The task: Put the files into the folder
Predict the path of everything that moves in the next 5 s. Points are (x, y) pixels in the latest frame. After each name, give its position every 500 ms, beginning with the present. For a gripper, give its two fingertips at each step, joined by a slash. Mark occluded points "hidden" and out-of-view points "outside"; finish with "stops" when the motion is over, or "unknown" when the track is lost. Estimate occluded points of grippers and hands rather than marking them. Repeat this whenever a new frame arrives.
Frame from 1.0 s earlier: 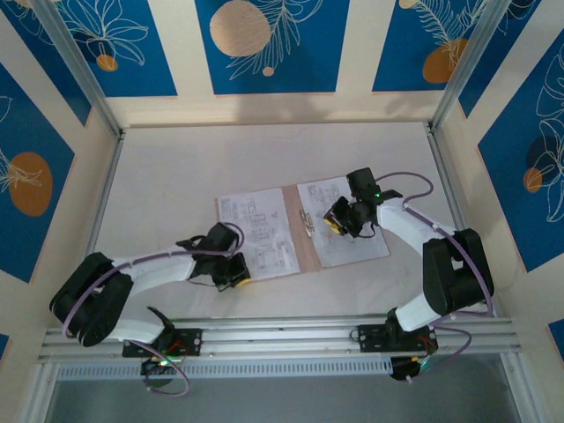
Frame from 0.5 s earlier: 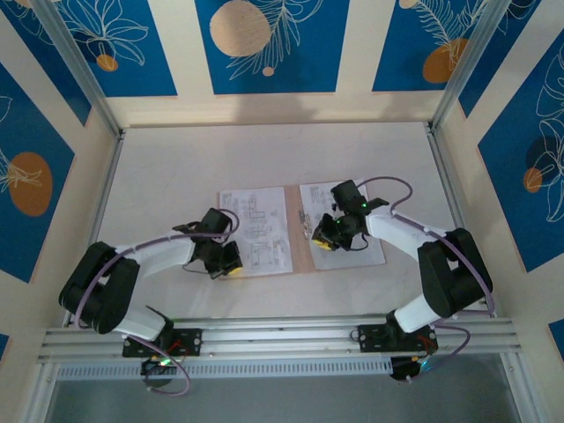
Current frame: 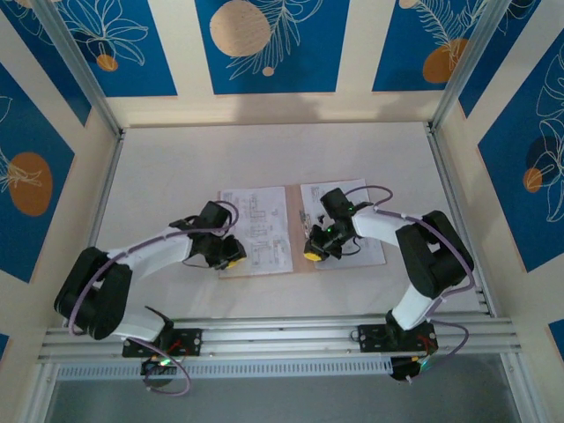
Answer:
pinkish-brown folder with printed sheets: (299, 228) (298, 229) (297, 229) (297, 229) (297, 229) (297, 229) (297, 229) (298, 227) (299, 225) (291, 221) (283, 218)
robot's left gripper: (237, 261)/(242, 258) (217, 254)/(228, 246) (212, 257)/(225, 250) (212, 258)/(226, 253) (214, 265)/(229, 260) (213, 266)/(228, 262) (215, 266)/(228, 263) (221, 253)/(231, 250) (234, 241)/(239, 240) (239, 236)/(239, 236) (220, 232)/(220, 232)
robot's right gripper: (306, 255)/(308, 256) (305, 259)/(306, 260) (303, 260)/(304, 261) (302, 260)/(303, 261) (302, 260)/(303, 260) (302, 260)/(303, 260) (302, 260)/(303, 260) (302, 260)/(303, 260) (301, 259)/(302, 260) (298, 256)/(300, 257) (302, 224)/(310, 229)

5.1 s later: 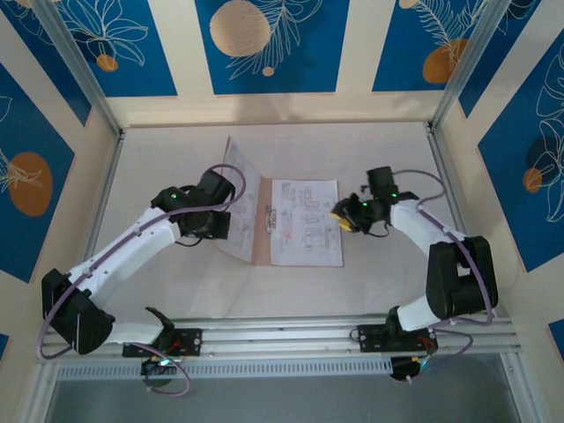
pinkish-brown folder with printed sheets: (281, 217) (291, 220) (298, 222) (300, 223) (300, 227) stops
robot's left gripper: (216, 229)/(217, 229) (232, 225)/(232, 225) (266, 227)/(274, 231) (322, 247)/(333, 251) (333, 257)/(346, 260) (301, 216)/(323, 212) (214, 199)/(243, 190) (157, 222)/(193, 217) (138, 222)/(174, 218) (153, 215)/(186, 214) (157, 204)/(188, 202)
robot's right gripper: (332, 215)/(338, 222) (346, 237)/(351, 242) (340, 236)/(343, 239) (340, 236)/(343, 239) (344, 228)/(354, 236) (368, 182)/(394, 201) (370, 199)/(399, 208) (360, 200)/(388, 203) (359, 197)/(386, 198) stops

